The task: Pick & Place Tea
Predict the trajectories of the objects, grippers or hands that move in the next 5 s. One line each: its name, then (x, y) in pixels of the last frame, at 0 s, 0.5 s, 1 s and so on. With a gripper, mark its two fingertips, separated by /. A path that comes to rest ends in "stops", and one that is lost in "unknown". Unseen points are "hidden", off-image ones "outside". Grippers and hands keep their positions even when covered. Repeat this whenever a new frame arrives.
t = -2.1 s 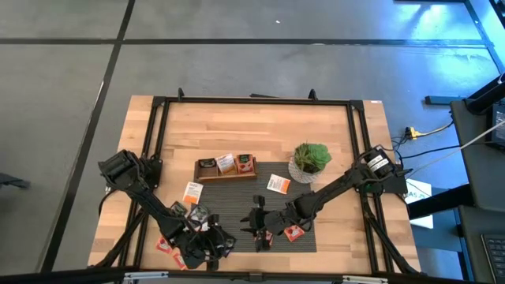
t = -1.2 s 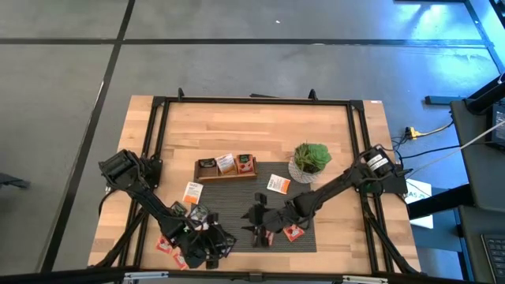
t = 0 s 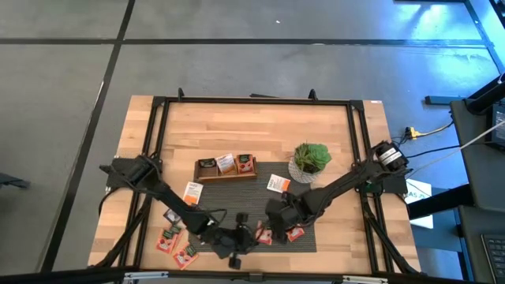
red tea packet: (263, 235) (264, 235) (265, 234) (265, 232) (261, 229) (252, 211) (244, 178) (244, 163) stops
robot's left gripper: (260, 244)/(260, 244) (260, 241)/(260, 241) (260, 240)/(260, 240) (260, 238)/(260, 238) (253, 239)/(253, 239) (235, 242)/(235, 243) (222, 255)/(222, 255) (225, 248)/(225, 249) (228, 244)/(227, 244) stops
robot's right gripper: (271, 225)/(274, 217) (272, 228)/(275, 221) (272, 229)/(275, 223) (274, 228)/(274, 227) (269, 229)/(269, 229) (253, 213)/(253, 212) (246, 178)/(246, 178) (251, 160)/(252, 160) (251, 163)/(251, 163) (251, 167)/(251, 166) (249, 162)/(250, 154)

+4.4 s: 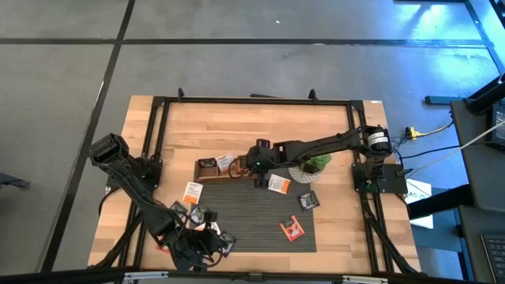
black tea packet: (224, 242) (224, 242) (225, 242) (225, 241) (224, 241) (224, 242) (223, 243) (228, 237) (232, 230) (240, 230) (248, 232)
robot's left gripper: (228, 245)/(228, 245) (229, 243)/(229, 244) (226, 252)/(226, 253) (223, 261)/(222, 262) (221, 260)/(221, 260) (222, 261)/(222, 261) (221, 252)/(221, 253) (221, 251)/(221, 251) (223, 252)/(223, 253) (237, 249)/(237, 250) (249, 226)/(249, 232)
robot's right gripper: (251, 166)/(251, 166) (251, 164)/(251, 157) (246, 186)/(246, 177) (240, 235)/(239, 225) (237, 238)/(237, 229) (230, 246)/(231, 235) (230, 243)/(232, 235) (231, 243)/(232, 240) (232, 238)/(232, 238) (253, 225)/(253, 225) (261, 227)/(261, 227)

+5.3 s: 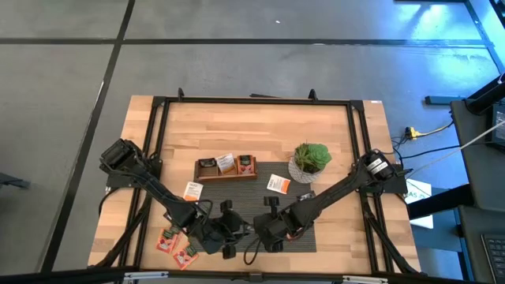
black tea packet: (248, 230) (246, 227) (245, 224) (245, 224) (245, 223) (235, 206) (219, 180) (208, 165) stops
robot's left gripper: (249, 225)/(250, 234) (248, 223)/(249, 231) (247, 224)/(248, 231) (248, 227)/(248, 228) (247, 229)/(247, 229) (238, 220)/(238, 220) (211, 173)/(211, 173) (204, 167)/(204, 167) (202, 162)/(202, 162) (201, 158)/(203, 162) (210, 170)/(210, 176)
robot's right gripper: (262, 225)/(262, 225) (259, 227)/(259, 227) (254, 227)/(254, 227) (256, 227)/(256, 227) (257, 232)/(256, 224) (267, 230)/(266, 219) (273, 231)/(270, 219) (270, 224)/(268, 212) stops

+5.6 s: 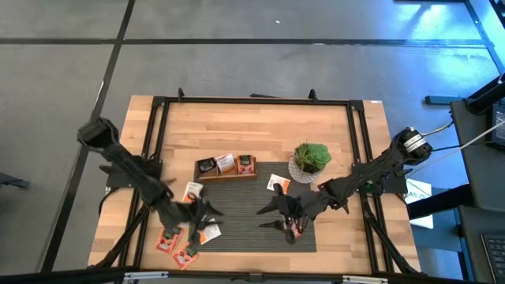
robot's left gripper: (225, 217)/(224, 223) (221, 231)/(221, 237) (212, 235)/(213, 241) (201, 235)/(203, 240) (198, 238)/(200, 243) (192, 234)/(194, 239) (195, 236)/(197, 241) (201, 232)/(204, 237) (201, 232)/(204, 237) (202, 232)/(205, 237) (205, 229)/(208, 234)
robot's right gripper: (259, 226)/(257, 214) (243, 235)/(241, 223) (226, 236)/(225, 225) (224, 233)/(224, 222) (222, 229)/(223, 219) (222, 229)/(223, 219) (221, 229)/(223, 219) (221, 229)/(223, 219) (222, 245)/(221, 234) (219, 239)/(220, 229) (221, 230)/(224, 221)

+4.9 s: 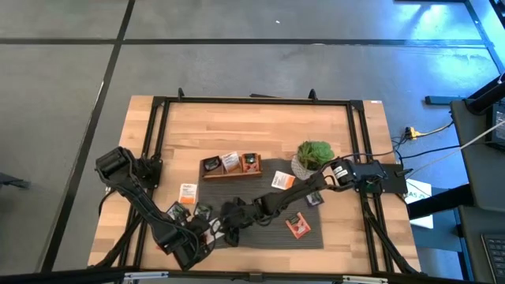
white and orange tea packet: (211, 230) (213, 230) (216, 228) (219, 226) (222, 224) hidden (231, 162) stops
red tea packet: (297, 226) (291, 227) (289, 228) stops
robot's right gripper: (219, 231)/(222, 222) (221, 231)/(223, 223) (221, 231)/(221, 228) (219, 233)/(219, 233) (219, 231)/(219, 231) (233, 205)/(233, 205) (242, 171)/(242, 171) (238, 163)/(238, 163) (235, 165)/(235, 165) (235, 163)/(234, 159) (228, 176)/(228, 168)

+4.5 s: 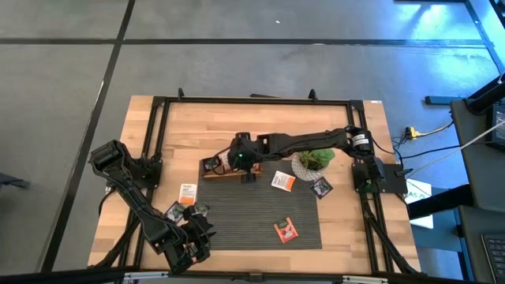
robot's left gripper: (214, 227)/(216, 233) (214, 227)/(216, 233) (214, 227)/(216, 233) (214, 227)/(216, 233) (214, 228)/(216, 234) (215, 228)/(217, 234) (248, 234)/(248, 240) (279, 236)/(279, 236) (284, 238)/(284, 238) (280, 235)/(280, 235) (279, 235)/(279, 235)
robot's right gripper: (235, 163)/(234, 159) (228, 176)/(228, 168) (236, 215)/(234, 208) (229, 226)/(226, 218) (225, 238)/(222, 230) (250, 226)/(247, 218) (275, 228)/(272, 221) (289, 229)/(286, 222) (288, 221)/(288, 214) stops

